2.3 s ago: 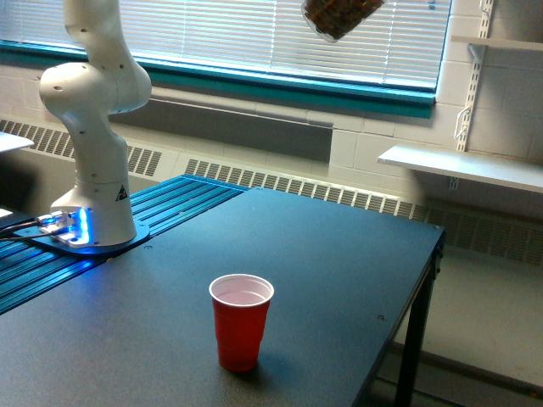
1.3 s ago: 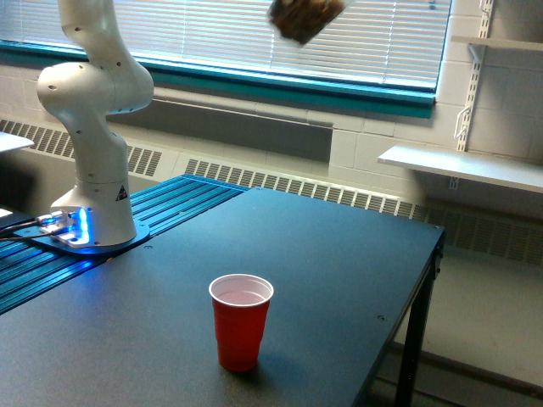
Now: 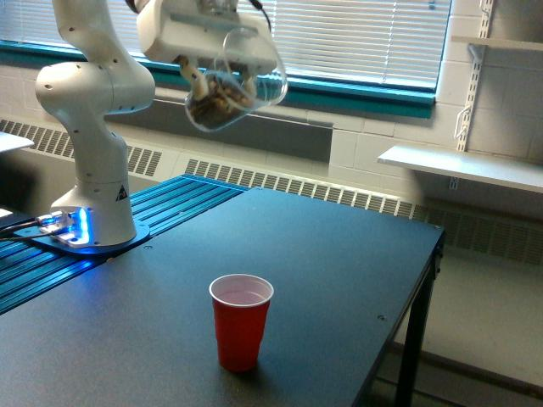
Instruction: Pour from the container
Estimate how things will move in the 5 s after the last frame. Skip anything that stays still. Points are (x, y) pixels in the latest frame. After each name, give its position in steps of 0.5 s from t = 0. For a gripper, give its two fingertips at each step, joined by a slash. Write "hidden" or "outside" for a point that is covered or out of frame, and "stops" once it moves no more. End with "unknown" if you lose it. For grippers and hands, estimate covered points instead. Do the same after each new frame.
clear plastic cup: (237, 85) (226, 114) (221, 141) (218, 170) (214, 189) (212, 204) (210, 216) (208, 224) (210, 229) (214, 234) (216, 237)
brown nuts: (217, 102) (209, 130) (205, 153) (204, 179) (202, 196) (201, 209) (201, 220) (199, 228) (203, 233) (208, 240) (211, 243)
gripper: (233, 97)/(238, 98) (221, 127)/(226, 128) (216, 151)/(221, 151) (214, 177)/(218, 177) (209, 194)/(213, 194) (206, 208)/(210, 208) (204, 218)/(208, 218) (201, 225)/(205, 225) (202, 229)/(207, 229) (207, 235)/(211, 235) (208, 240)/(212, 240)

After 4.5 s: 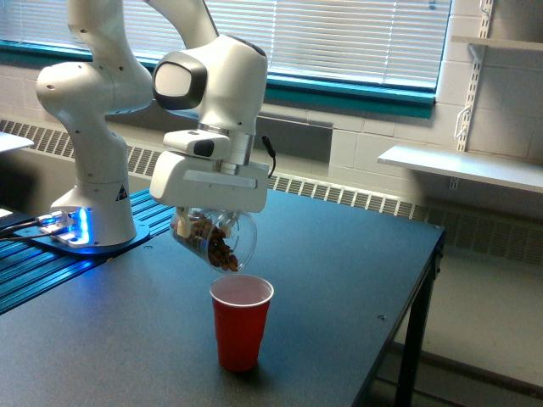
clear plastic cup: (214, 234) (216, 237) (219, 240) (221, 243) (222, 244) (223, 245) (225, 245) (227, 246) (229, 246) stops
brown nuts: (208, 240) (211, 243) (214, 246) (217, 250) (219, 253) (221, 256) (223, 259) (226, 263) (228, 267) (231, 271) (238, 276)
gripper: (207, 235)/(211, 235) (208, 240)/(212, 240) (210, 239)/(214, 240) (213, 241)/(217, 241) (213, 243)/(217, 243) (214, 244)/(218, 245) (216, 244)/(220, 244) (218, 244)/(222, 244) (220, 246)/(224, 246) (222, 245)/(225, 245) (223, 242)/(226, 242)

